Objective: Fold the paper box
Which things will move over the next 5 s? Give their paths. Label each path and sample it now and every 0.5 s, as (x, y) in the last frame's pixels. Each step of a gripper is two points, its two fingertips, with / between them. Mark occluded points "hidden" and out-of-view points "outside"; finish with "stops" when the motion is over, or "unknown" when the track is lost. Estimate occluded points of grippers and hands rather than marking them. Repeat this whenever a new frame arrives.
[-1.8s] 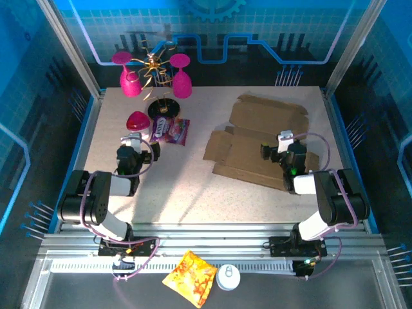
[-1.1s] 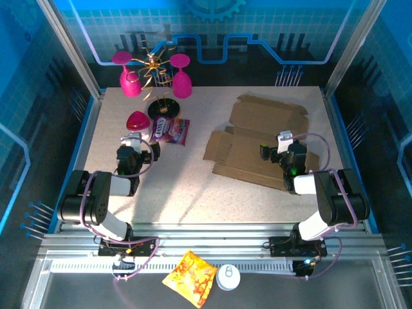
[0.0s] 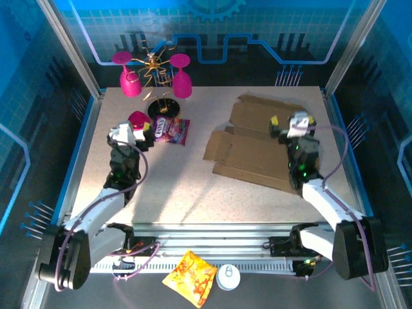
brown cardboard box: (263, 144) (263, 144) (263, 144) (263, 144) (263, 144) (264, 144) (264, 142) (262, 138) (262, 132) (261, 125) (271, 108)
robot's left gripper: (120, 128)/(145, 124) (135, 129)/(152, 113) (195, 170)/(206, 156) (217, 166)/(219, 162) (212, 162)/(215, 157) (212, 161)/(215, 156) (213, 157)/(214, 156) (213, 151)/(213, 151) (214, 149)/(214, 149) (213, 149)/(215, 144) (194, 123)/(202, 109)
robot's right gripper: (277, 118)/(303, 117) (289, 79)/(314, 86) (258, 137)/(272, 139) (264, 143)/(272, 148) (261, 144)/(268, 151) (262, 142)/(269, 149) (263, 145)/(270, 153) (272, 159)/(279, 175) (270, 161)/(272, 176) (271, 155)/(271, 155) (281, 111)/(281, 111)

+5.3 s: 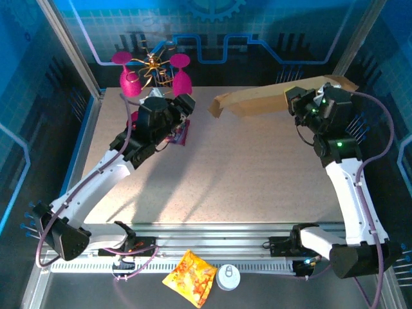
brown cardboard box: (280, 97) (290, 113) (274, 118) (258, 123) (246, 127) stops
robot's left gripper: (180, 113)/(190, 100) (150, 106)/(161, 93) (166, 123)/(174, 114) (197, 92)/(204, 84) (206, 98)/(215, 90) (215, 95)/(218, 92) (199, 99)/(209, 88) (173, 132)/(174, 129) (198, 124)/(198, 121) (202, 123)/(203, 118) (206, 134)/(211, 129)
robot's right gripper: (287, 91)/(287, 91) (302, 89)/(302, 89) (262, 96)/(262, 96) (260, 94)/(260, 94) (261, 95)/(261, 95) (261, 96)/(261, 96) (263, 95)/(263, 95) (270, 91)/(270, 92) (272, 91)/(271, 92) (270, 90)/(270, 90) (268, 89)/(268, 89)

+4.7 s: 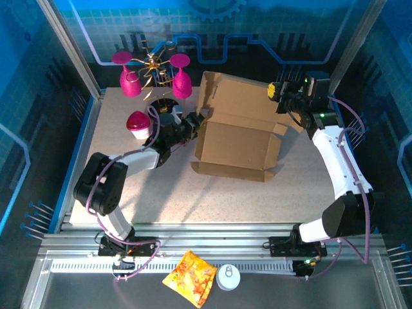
brown cardboard box: (243, 124) (245, 130) (245, 136) (244, 141) (243, 146) (244, 147) (245, 148) (245, 149) stops
robot's left gripper: (204, 123)/(206, 117) (204, 137)/(211, 132) (194, 145)/(205, 139) (177, 148)/(185, 144) (179, 142)/(187, 138) (184, 141)/(196, 140) (192, 135)/(198, 136) (201, 143)/(201, 143) (181, 134)/(192, 132) (188, 136)/(198, 135) (191, 137)/(193, 137)
robot's right gripper: (269, 88)/(269, 88) (267, 91)/(266, 91) (264, 97)/(264, 98) (259, 100)/(259, 100) (252, 112)/(252, 112) (250, 114)/(250, 114) (249, 114)/(249, 114) (247, 116)/(247, 117) stops

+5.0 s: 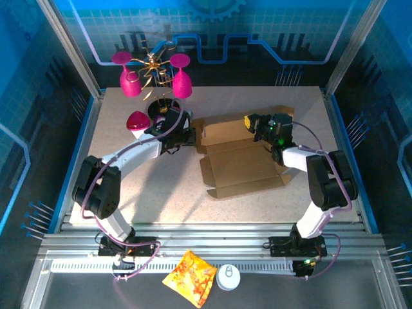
robot's left gripper: (192, 137)/(193, 137) (193, 143)/(193, 143) (201, 145)/(201, 145) (208, 144)/(213, 143) (203, 144)/(213, 142) (174, 136)/(177, 135) (185, 143)/(191, 144) (194, 149)/(201, 151) (199, 148)/(206, 151) (199, 145)/(208, 148) (199, 141)/(208, 143)

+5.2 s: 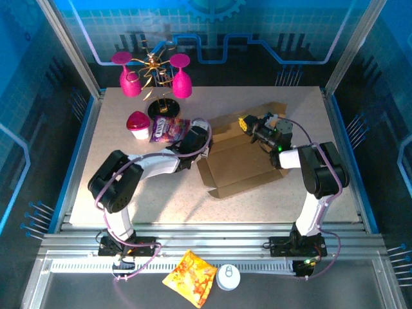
brown cardboard box: (242, 148) (241, 148) (241, 146) (241, 145) (239, 148) (232, 158) (229, 162) stops
robot's left gripper: (197, 139)/(207, 141) (199, 134)/(202, 135) (200, 132)/(201, 132) (200, 130)/(203, 131) (200, 130)/(201, 130) (191, 137)/(191, 138) stops
robot's right gripper: (240, 119)/(240, 119) (241, 118)/(241, 118) (242, 116)/(242, 117) (242, 115)/(242, 116) (243, 112)/(241, 120) (268, 90)/(270, 105) (267, 111)/(273, 124) (266, 107)/(273, 118) (261, 112)/(266, 122) (260, 114)/(265, 125) (255, 115)/(259, 124)

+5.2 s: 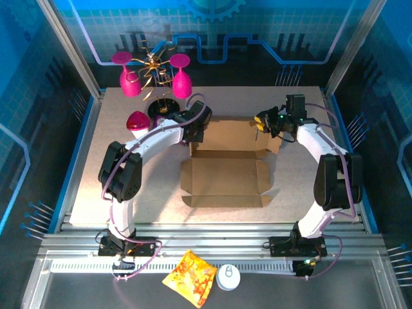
brown cardboard box: (229, 160) (229, 160) (230, 157) (230, 156) (230, 154) (228, 153) (230, 152) (230, 149) (229, 147) (231, 144) (234, 142)
robot's left gripper: (190, 136)/(191, 136) (190, 135)/(191, 136) (191, 132)/(192, 132) (190, 132)/(191, 132) (192, 130)/(193, 130) (189, 127)/(190, 127) (190, 127)/(191, 127) (187, 125)/(188, 125) (188, 124)/(189, 124) (186, 123)/(187, 123) (191, 122)/(191, 122)
robot's right gripper: (255, 119)/(257, 123) (272, 112)/(275, 125) (269, 148)/(274, 156) (263, 146)/(268, 152) (262, 145)/(263, 146) (257, 144)/(257, 144) (245, 129)/(255, 131) (281, 103)/(292, 106) (273, 119)/(278, 120) (269, 116)/(270, 116) (259, 116)/(259, 116)

